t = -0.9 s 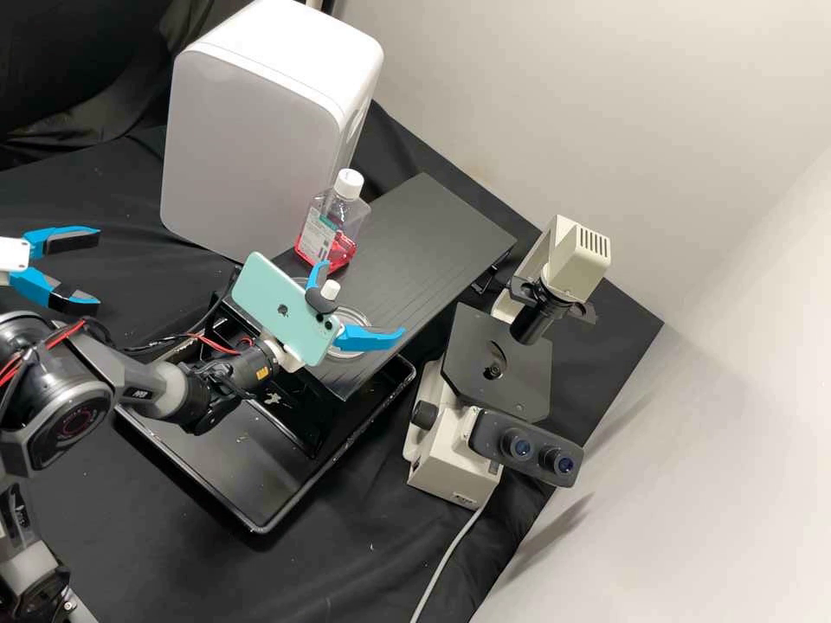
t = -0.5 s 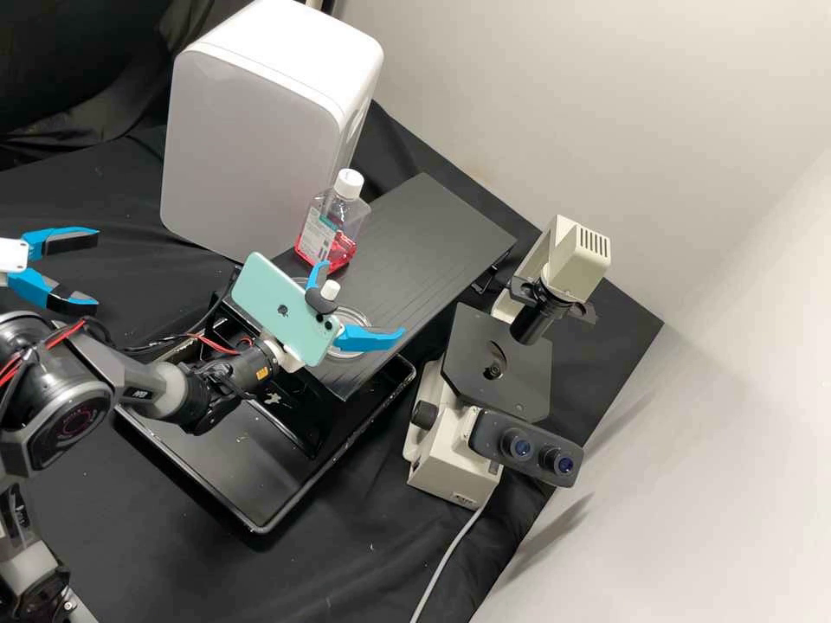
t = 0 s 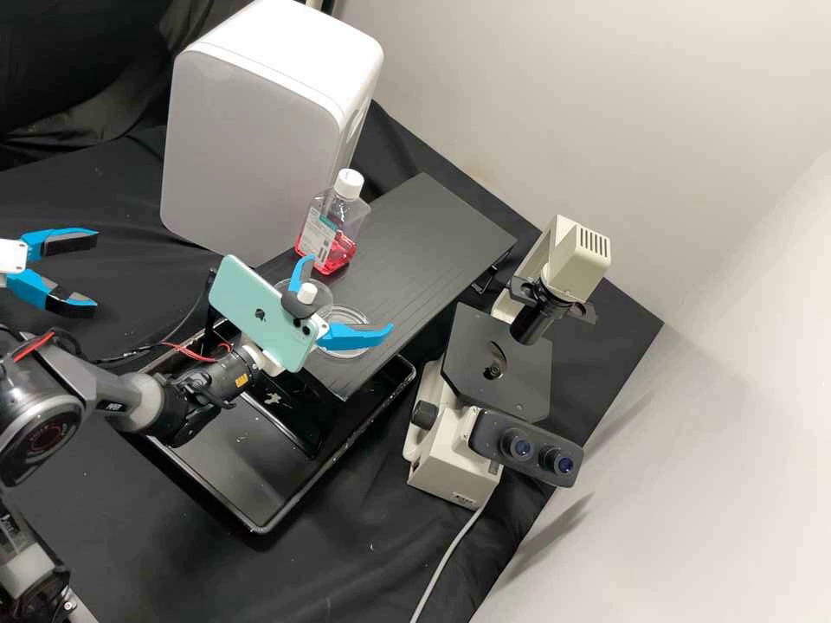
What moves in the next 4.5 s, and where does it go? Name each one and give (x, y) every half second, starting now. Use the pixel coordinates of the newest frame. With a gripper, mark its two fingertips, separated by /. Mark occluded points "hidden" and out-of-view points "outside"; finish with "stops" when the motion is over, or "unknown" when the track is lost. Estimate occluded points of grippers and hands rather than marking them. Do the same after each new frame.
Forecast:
clear petri dish lid: (303, 301) (303, 301) (303, 301) (303, 300) (305, 299) (310, 300) (313, 304) (322, 311) (328, 316) (334, 320)
robot's left gripper: (80, 304)/(88, 237) (79, 307)/(88, 239) (76, 311)/(89, 243) (75, 312)/(87, 243) (74, 314)/(87, 245) (74, 313)/(87, 244) (74, 310)/(87, 242) (73, 311)/(87, 243) (72, 300)/(84, 229) (66, 284)/(80, 216)
robot's right gripper: (389, 333)/(311, 262) (367, 355)/(290, 285) (364, 357)/(287, 287) (358, 362)/(282, 293) (356, 353)/(305, 304) (358, 354)/(308, 305) (360, 351)/(310, 300) (367, 366)/(294, 291) (366, 363)/(292, 288) (365, 358)/(287, 283)

